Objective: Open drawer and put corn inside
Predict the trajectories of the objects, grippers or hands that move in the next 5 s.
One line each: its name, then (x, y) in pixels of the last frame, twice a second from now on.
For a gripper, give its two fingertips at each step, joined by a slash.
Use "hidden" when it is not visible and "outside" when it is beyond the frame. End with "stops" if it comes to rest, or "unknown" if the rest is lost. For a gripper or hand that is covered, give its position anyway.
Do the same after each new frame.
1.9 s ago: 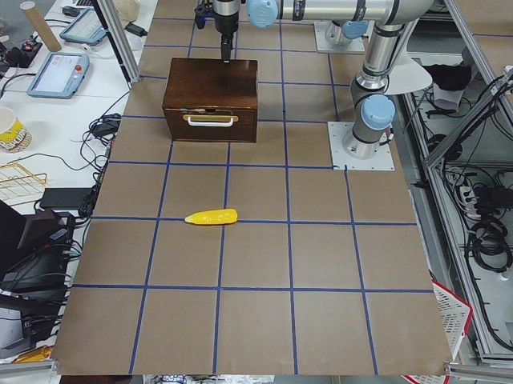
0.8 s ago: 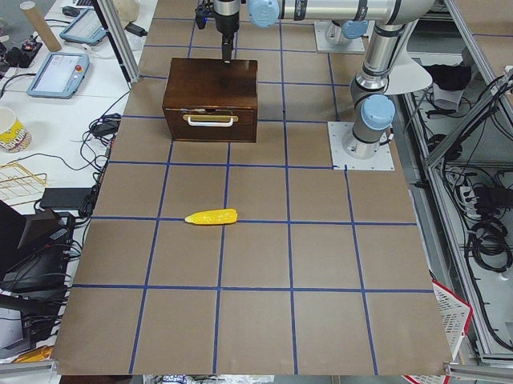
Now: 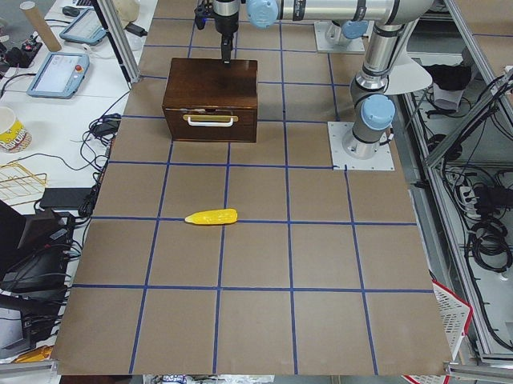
robot's left gripper: (228, 67)/(230, 51) (228, 68)/(230, 52) (228, 68)/(230, 52) (229, 68)/(230, 52) (221, 85)/(222, 66) (219, 112)/(219, 92) (208, 135)/(212, 114) (203, 145)/(207, 124) (206, 144)/(209, 123) (208, 142)/(211, 121) (210, 142)/(213, 121)

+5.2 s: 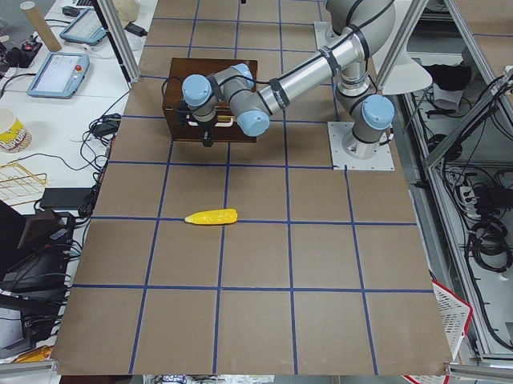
wooden drawer with white handle: (210, 117) (210, 117) (210, 117) (210, 119) (210, 120) (210, 122) (210, 124) stops
robot's left gripper: (211, 143)/(213, 122) (212, 145)/(214, 124) (211, 146)/(214, 125) (210, 148)/(213, 127) (209, 150)/(212, 129) (209, 154)/(212, 132) (210, 156)/(212, 135) (209, 160)/(212, 138) stops

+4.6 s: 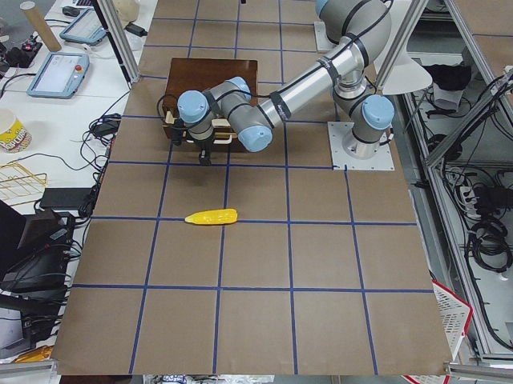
robot's left gripper: (208, 163)/(211, 141) (210, 163)/(212, 141) (211, 157)/(212, 135) (211, 159)/(212, 137) (211, 162)/(212, 140) (208, 163)/(210, 141) (208, 164)/(210, 142) (207, 171)/(209, 149) (205, 173)/(208, 150) (202, 191)/(204, 168) (205, 207)/(205, 184)

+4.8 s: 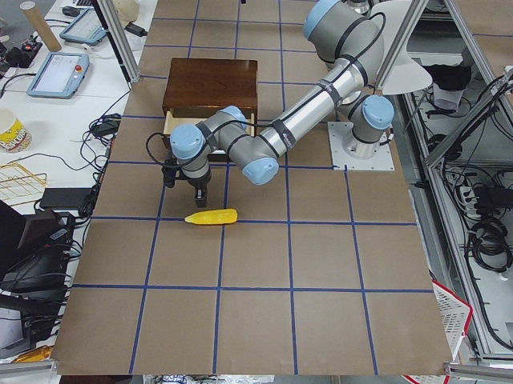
yellow corn cob: (212, 217) (212, 217) (212, 217) (212, 217) (207, 201) (198, 166) (194, 137) (197, 114) (200, 116) (203, 124) (205, 131)
robot's left gripper: (204, 202)/(204, 179) (211, 217)/(209, 195) (210, 226)/(208, 205) (209, 225)/(208, 209) (200, 213)/(199, 204) (190, 178)/(191, 168) (189, 134)/(190, 128) (194, 114)/(195, 108) (199, 124)/(199, 119) (201, 132)/(201, 126) (201, 133)/(202, 118)

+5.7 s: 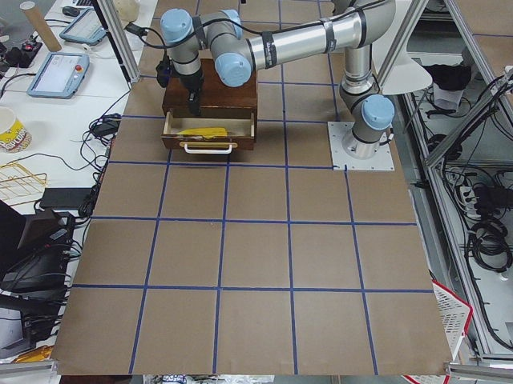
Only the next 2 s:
robot's left gripper: (198, 117)/(200, 97) (203, 83)/(208, 66) (216, 67)/(220, 50) (229, 65)/(232, 49) (235, 67)/(237, 51)

